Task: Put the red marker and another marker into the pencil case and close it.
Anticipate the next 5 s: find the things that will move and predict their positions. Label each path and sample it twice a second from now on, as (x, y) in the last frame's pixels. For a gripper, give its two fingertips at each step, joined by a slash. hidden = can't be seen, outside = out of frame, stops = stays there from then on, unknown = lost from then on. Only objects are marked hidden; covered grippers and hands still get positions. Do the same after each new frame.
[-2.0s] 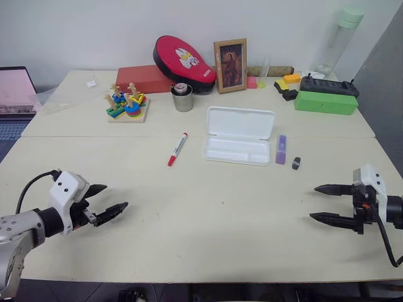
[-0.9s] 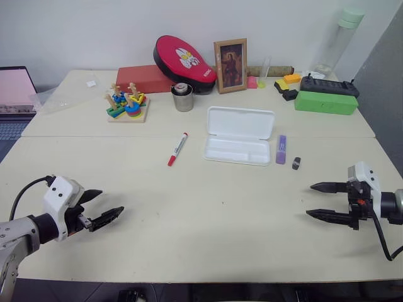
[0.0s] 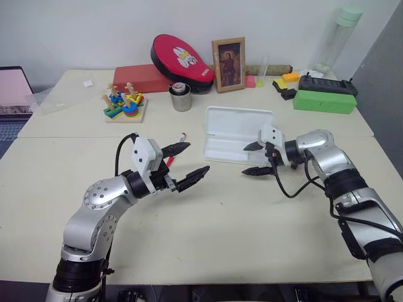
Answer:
white pencil case: (239, 136) (239, 136) (235, 135) (238, 137) (238, 147) (231, 165) stops
red marker: (178, 149) (178, 149) (178, 149) (178, 149) (178, 149) (178, 149) (178, 149) (178, 148) (181, 145) (185, 139) (184, 138)
left gripper: (190, 144)/(210, 167) (188, 143)/(208, 166) (187, 142)/(207, 164) (183, 144)/(203, 165) (167, 158)/(188, 179) (161, 178)/(180, 202) (158, 172)/(177, 194) (151, 166)/(172, 180) (155, 159)/(172, 165) (167, 150)/(183, 153) (173, 145)/(187, 148)
right gripper: (243, 149)/(242, 172) (251, 153)/(249, 175) (247, 157)/(247, 170) (248, 160)/(247, 165) (252, 171)/(251, 177) (248, 190)/(248, 197) (244, 187)/(247, 203) (239, 164)/(243, 193) (231, 127)/(228, 157) (230, 118)/(226, 148) (233, 118)/(228, 147)

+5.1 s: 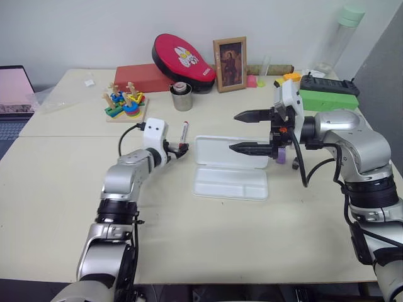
red marker: (183, 138) (182, 137) (176, 135) (179, 114) (200, 118) (219, 152) (231, 172) (230, 175) stops
left gripper: (174, 144)/(188, 147) (177, 137)/(191, 140) (173, 138)/(179, 138) (175, 121)/(181, 122) (196, 120)/(202, 124) (217, 149)/(221, 155) (232, 161)/(235, 171) (244, 138)/(252, 156) (256, 114)/(269, 140) (252, 106)/(268, 130) (252, 103)/(269, 127)
right gripper: (234, 118)/(229, 147) (234, 114)/(228, 143) (235, 112)/(228, 142) (247, 101)/(239, 131) (261, 111)/(254, 141) (271, 124)/(263, 154) (278, 133)/(269, 161) (285, 134)/(272, 150) (291, 134)/(275, 140) (287, 142)/(272, 145) (287, 143)/(276, 146)

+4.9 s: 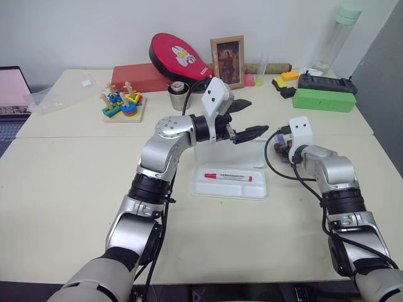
purple marker: (283, 147) (281, 125) (262, 112) (228, 159) (222, 176) (217, 182) (214, 184) (216, 186) (219, 188) stops
left gripper: (252, 103)/(269, 127) (244, 106)/(260, 130) (210, 128)/(224, 154) (158, 172)/(169, 203) (161, 175)/(172, 206) (157, 183)/(170, 212) (157, 180)/(171, 208) (171, 166)/(185, 193) (188, 151)/(202, 178) (232, 135)/(246, 163) (248, 134)/(261, 162)
right gripper: (286, 143)/(275, 147) (283, 121)/(274, 127) (263, 107)/(255, 119) (225, 154)/(223, 165) (219, 171)/(217, 183) (215, 177)/(213, 189) (212, 179)/(211, 191) (232, 166)/(228, 182) (257, 151)/(251, 171) (293, 151)/(282, 158) (304, 157)/(295, 159)

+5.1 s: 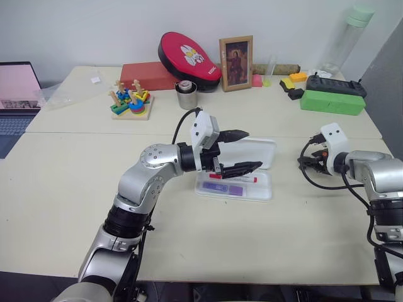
small black eraser: (303, 165) (307, 166) (306, 166) (305, 166) (302, 161) (290, 159) (265, 185) (259, 190) stops
left gripper: (249, 134)/(263, 163) (251, 134)/(263, 164) (251, 134)/(264, 164) (251, 135)/(264, 164) (249, 136)/(260, 166) (229, 150)/(238, 181) (211, 165)/(217, 196) (212, 162)/(219, 193) (207, 145)/(219, 175) (191, 121)/(209, 146) (185, 122)/(205, 146)
right gripper: (305, 159)/(297, 160) (316, 150)/(307, 153) (314, 156)/(301, 161) (309, 162)/(293, 167) (305, 161)/(299, 165) (294, 159)/(291, 164) (268, 182)/(266, 190) (260, 185)/(258, 198) (257, 153)/(253, 176) (250, 104)/(242, 115) (240, 129)/(238, 132)

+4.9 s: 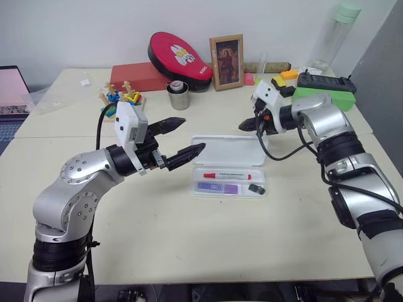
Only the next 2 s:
white pencil case: (231, 167) (228, 174) (227, 181) stops
left gripper: (186, 120)/(206, 144) (183, 131)/(201, 157) (184, 148)/(196, 176) (181, 148)/(195, 175) (135, 131)/(156, 145)
right gripper: (240, 125)/(238, 128) (240, 148)/(239, 152) (236, 180)/(236, 183) (232, 171)/(230, 174) (278, 135)/(267, 147)

